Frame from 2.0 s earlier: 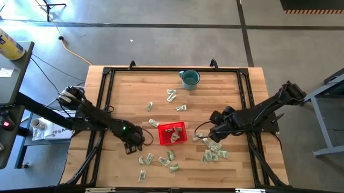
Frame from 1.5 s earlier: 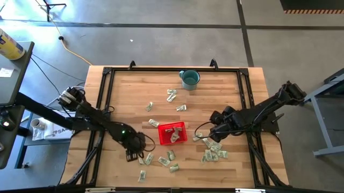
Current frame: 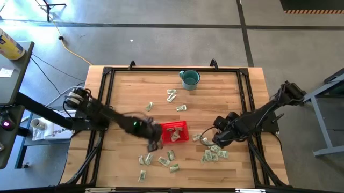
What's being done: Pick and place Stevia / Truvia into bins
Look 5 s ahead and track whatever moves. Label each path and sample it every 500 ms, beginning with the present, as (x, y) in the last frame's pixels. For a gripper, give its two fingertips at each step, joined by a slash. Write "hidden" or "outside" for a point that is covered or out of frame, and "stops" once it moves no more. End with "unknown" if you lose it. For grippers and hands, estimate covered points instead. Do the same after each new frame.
red plastic basket: (174, 132) (180, 130) stops
robot's left gripper: (159, 136)/(159, 136) (171, 131)/(171, 131) (178, 129)/(179, 133) (165, 129)/(167, 136) (149, 136)/(152, 141) (145, 137)/(148, 142) (144, 136)/(147, 141) (139, 138)/(143, 142) (139, 115)/(144, 120) (145, 101)/(151, 106) (147, 103)/(154, 109)
robot's right gripper: (217, 133)/(223, 124) (217, 139)/(223, 130) (219, 145)/(224, 135) (217, 147)/(222, 137) (215, 146)/(219, 137) (214, 143)/(215, 142) (203, 139)/(203, 138) (184, 132)/(186, 130) (190, 124)/(197, 118) (199, 121)/(207, 114) (199, 114)/(206, 106)

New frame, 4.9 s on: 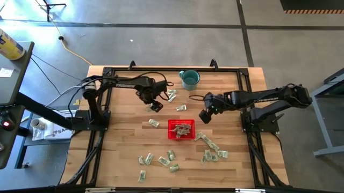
green-white sweetener packet: (149, 106) (149, 106) hidden hidden hidden (181, 129) stops
green-white sweetener packet: (223, 154) (223, 154) (223, 154) (223, 154) (223, 154) (223, 154) (223, 154) (223, 154) hidden hidden (187, 130)
robot's left gripper: (148, 103)/(155, 109) (148, 105)/(151, 108) (150, 107)/(150, 107) (174, 123)/(174, 123) (178, 126)/(180, 130) (166, 133)/(167, 140) (160, 136)/(161, 143) (157, 136)/(159, 143) (139, 124)/(142, 131) (132, 129)/(135, 135) (144, 122)/(145, 129)
robot's right gripper: (200, 115)/(207, 108) (198, 109)/(206, 103) (200, 111)/(208, 105) (208, 113)/(214, 105) (214, 120)/(217, 110) (225, 145)/(227, 133) (224, 158)/(225, 147) (224, 157)/(224, 149) (217, 139)/(217, 139) (187, 133)/(188, 133) (193, 140)/(197, 133)

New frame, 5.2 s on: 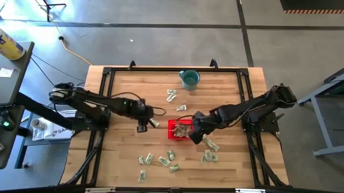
green-white sweetener packet: (154, 123) hidden hidden hidden hidden (181, 130) stops
robot's left gripper: (149, 115)/(149, 121) (152, 120)/(150, 126) (155, 115)/(154, 121) (155, 119)/(154, 123) (167, 122)/(167, 122) (177, 127)/(178, 132) (154, 128)/(157, 138) (145, 134)/(148, 141) (144, 134)/(148, 141) stops
robot's right gripper: (193, 137)/(199, 131) (196, 140)/(201, 132) (199, 140)/(204, 132) (202, 140)/(206, 132) (216, 142)/(220, 133) (215, 149)/(220, 140) (213, 148)/(218, 139) (215, 147)/(220, 140) (212, 149)/(217, 141) stops

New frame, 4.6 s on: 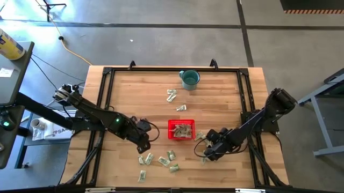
green-white sweetener packet: hidden hidden (211, 140) hidden (180, 129) stops
green-white sweetener packet: (141, 160) (141, 160) (141, 160) (141, 160) (141, 160) (141, 160) hidden hidden hidden (177, 130) (178, 130)
robot's left gripper: (144, 133)/(148, 140) (142, 132)/(146, 139) (142, 131)/(145, 138) (141, 129)/(144, 137) (132, 142)/(135, 149) (139, 155)/(137, 164) (144, 154)/(139, 165) (145, 156)/(142, 161) (146, 138)/(146, 139) (174, 132)/(173, 135) (154, 125)/(156, 132)
robot's right gripper: (209, 149)/(214, 142) (211, 146)/(217, 140) (222, 139)/(222, 138) (185, 129)/(185, 129) (182, 134)/(186, 128) (192, 156)/(194, 146) (198, 158)/(200, 147) (199, 155)/(202, 144) (207, 147)/(212, 137) (211, 145)/(216, 135) (207, 148)/(211, 139)

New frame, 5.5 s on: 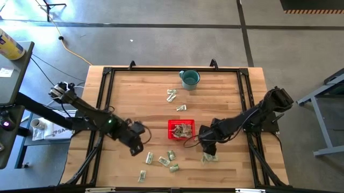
robot's left gripper: (140, 137)/(142, 143) (135, 138)/(138, 143) (133, 136)/(136, 141) (133, 136)/(136, 141) (133, 137)/(136, 141) (139, 152)/(142, 155) (141, 157)/(146, 160) (143, 157)/(151, 162) (144, 155)/(150, 159) (150, 146)/(151, 147) (161, 132)/(162, 133)
robot's right gripper: (208, 144)/(211, 134) (210, 142)/(212, 132) (209, 140)/(210, 131) (209, 137)/(209, 137) (188, 131)/(188, 130) (187, 137)/(192, 128) (195, 140)/(203, 133) (196, 140)/(203, 133) (196, 139)/(203, 132) (201, 141)/(208, 134) (216, 151)/(223, 144)

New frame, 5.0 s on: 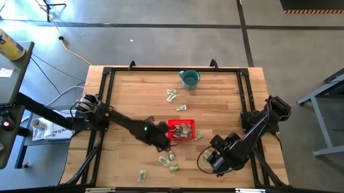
green-white sweetener packet: (208, 155) (208, 155) (207, 155) (207, 155) (205, 155) (202, 155) stops
robot's left gripper: (161, 132)/(162, 133) (177, 128)/(178, 131) (157, 133)/(159, 141) (146, 140)/(149, 148) (135, 152)/(139, 159) (127, 160)/(131, 167) (131, 173)/(135, 179) (132, 174)/(136, 180) (133, 173)/(138, 177) (139, 173)/(146, 177) (138, 176)/(146, 178)
robot's right gripper: (216, 151)/(223, 144) (216, 153)/(224, 145) (217, 168)/(221, 158) (215, 165)/(217, 155) (214, 161)/(215, 154) (218, 158)/(218, 157) (193, 136)/(193, 136) (186, 133)/(188, 130) (196, 142)/(202, 134) (206, 142)/(212, 134) (208, 139)/(213, 131)

